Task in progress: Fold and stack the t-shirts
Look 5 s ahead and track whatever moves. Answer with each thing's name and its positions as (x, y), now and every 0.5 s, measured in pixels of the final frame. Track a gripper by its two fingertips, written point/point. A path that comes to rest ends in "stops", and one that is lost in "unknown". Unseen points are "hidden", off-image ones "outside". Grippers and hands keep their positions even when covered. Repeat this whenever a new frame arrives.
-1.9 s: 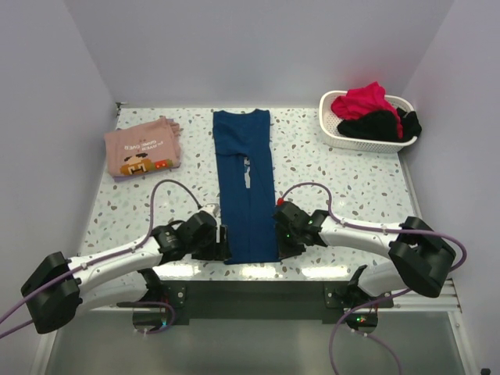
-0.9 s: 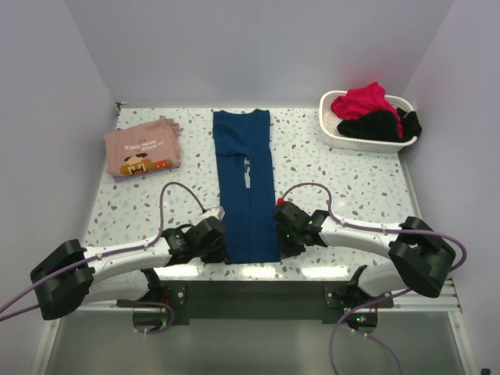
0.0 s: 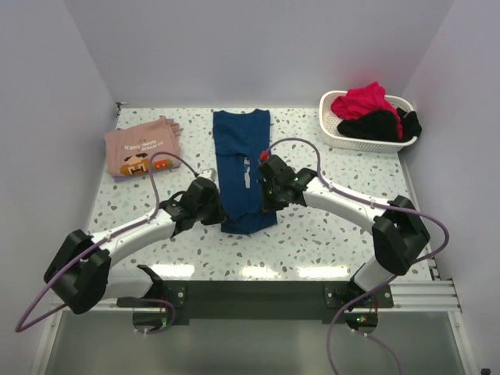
navy blue t-shirt: (245, 172) (245, 164) (244, 160) (244, 158) (244, 157) (244, 157) (244, 157) (244, 157) (243, 159) (246, 163) (250, 180)
robot's left gripper: (227, 216)/(227, 216) (228, 184)/(228, 184) (225, 172)/(225, 172) (222, 168)/(222, 168) (204, 148)/(224, 143) (205, 193)/(225, 189) (208, 197)/(227, 195) (213, 201)/(228, 199) (223, 203)/(223, 203) (223, 195)/(223, 195) (225, 212)/(225, 212)
robot's right gripper: (263, 210)/(264, 210) (268, 189)/(269, 189) (266, 170)/(266, 170) (262, 164)/(262, 164) (255, 149)/(271, 148) (265, 184)/(281, 183) (265, 195)/(279, 194) (264, 199)/(276, 199) (269, 201)/(269, 201) (273, 196)/(273, 196) (281, 220)/(281, 219)

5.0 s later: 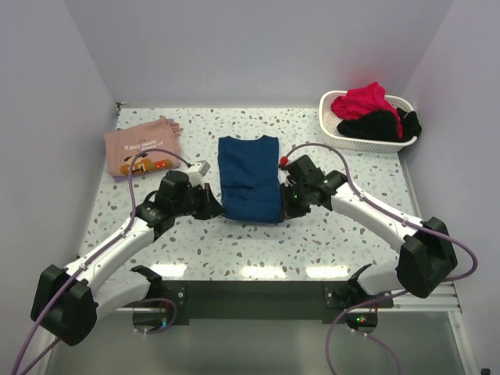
navy blue t-shirt: (250, 180) (255, 194) (258, 188) (259, 188) (259, 187) (259, 184) (259, 179) (255, 169) (252, 164) stops
robot's left gripper: (225, 211)/(225, 211) (224, 222)/(224, 222) (233, 200)/(233, 200) (233, 186)/(233, 186) (232, 181)/(232, 181) (231, 176)/(231, 176) (230, 170)/(230, 170) (227, 161)/(227, 161) (211, 136)/(228, 129) (209, 160)/(226, 154) (218, 174)/(233, 167)
robot's right gripper: (281, 218)/(281, 218) (288, 227)/(288, 227) (289, 194)/(289, 194) (289, 179)/(289, 179) (285, 170)/(285, 170) (283, 165)/(283, 165) (280, 156)/(280, 156) (276, 144)/(276, 144) (257, 121)/(277, 122) (261, 141)/(273, 141) (262, 162)/(271, 162)

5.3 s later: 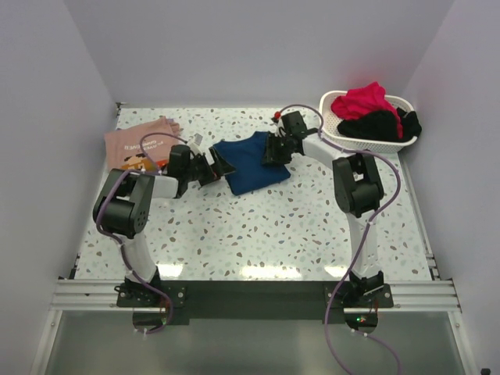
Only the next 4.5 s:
navy blue t-shirt: (251, 162) (250, 164) (238, 159) (216, 150) (191, 139) (152, 112) (147, 142) (143, 144) stops
robot's left gripper: (221, 177)/(235, 170) (237, 173)/(251, 166) (243, 171)/(243, 171) (216, 147)/(216, 147) (190, 133)/(191, 133) (149, 107)/(150, 107) (139, 143)/(140, 143) (111, 152)/(135, 144) (128, 143)/(158, 137) (199, 168)/(227, 171)
robot's right gripper: (262, 164)/(270, 165) (258, 168)/(266, 168) (255, 172)/(263, 172) (257, 181)/(273, 179) (262, 190)/(278, 188) (261, 192)/(277, 189) (261, 194)/(277, 191) (263, 193)/(281, 189) (274, 181)/(296, 175) (283, 181)/(307, 176)

